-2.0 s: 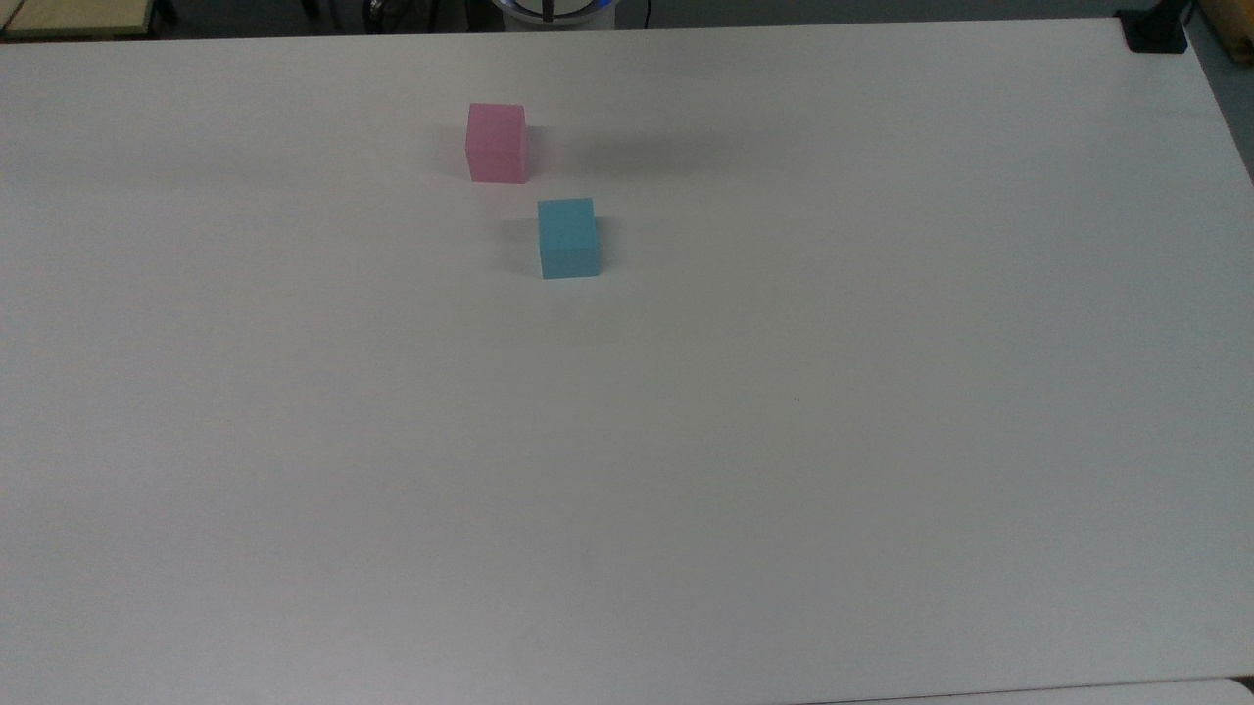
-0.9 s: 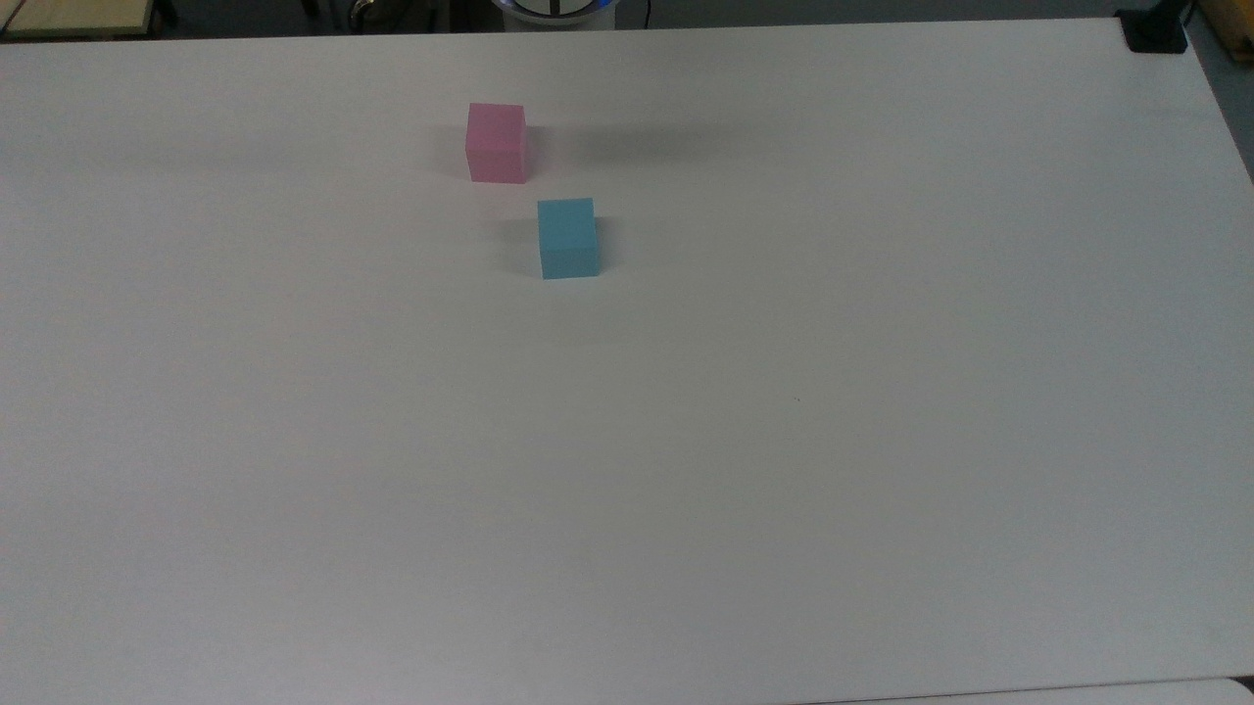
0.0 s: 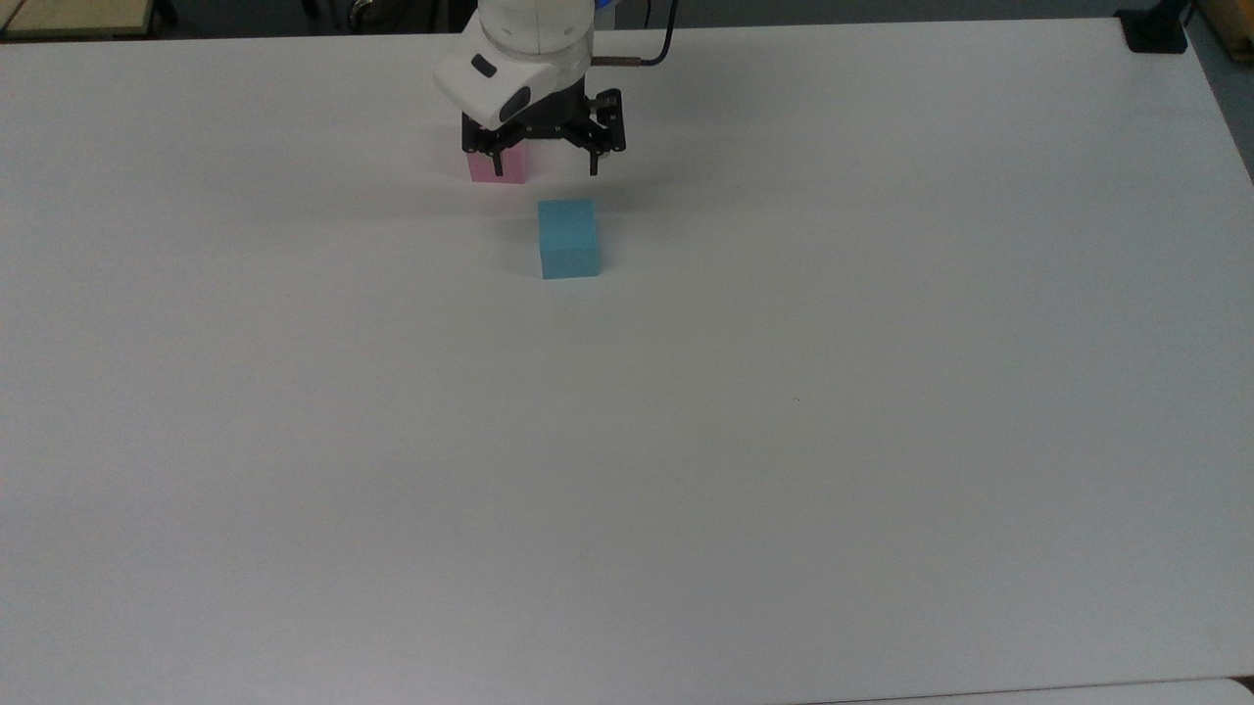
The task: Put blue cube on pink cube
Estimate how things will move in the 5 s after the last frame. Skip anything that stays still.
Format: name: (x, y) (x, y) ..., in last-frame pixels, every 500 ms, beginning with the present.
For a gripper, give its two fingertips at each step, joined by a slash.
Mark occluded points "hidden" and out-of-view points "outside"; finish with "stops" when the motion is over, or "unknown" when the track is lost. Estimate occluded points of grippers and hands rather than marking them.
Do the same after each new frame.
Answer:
blue cube: (568, 239) (568, 239) (571, 239) (572, 239) (560, 241) (560, 241) (561, 241) (562, 243) (548, 172) (509, 113) (500, 51)
black robot gripper: (500, 174)/(594, 174) (505, 217)/(594, 217) (512, 228)/(599, 225) (518, 234)/(601, 228) (515, 231)/(604, 229) (515, 232)/(604, 230) (518, 239)/(603, 238) (532, 244)/(592, 244) (515, 173)/(584, 174) (469, 115)/(550, 118) (461, 51)/(541, 55)

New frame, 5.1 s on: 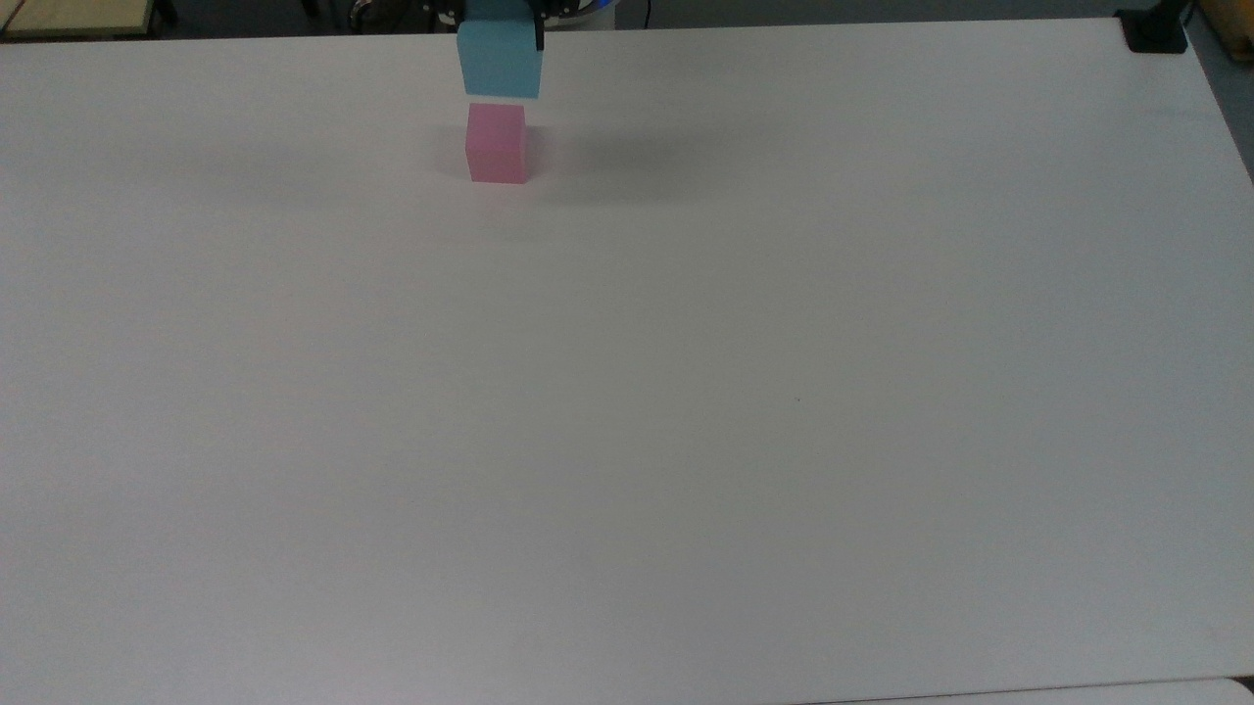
blue cube: (500, 45) (513, 0) (517, 0) (505, 46) (494, 87) (489, 101) stops
black robot gripper: (460, 45)/(541, 49) outside outside (472, 46)/(538, 49) (462, 89)/(525, 91) (457, 102)/(520, 104) (455, 106)/(517, 107) (453, 106)/(514, 108) (453, 106)/(513, 108) (451, 106)/(520, 106) (431, 73)/(524, 73)

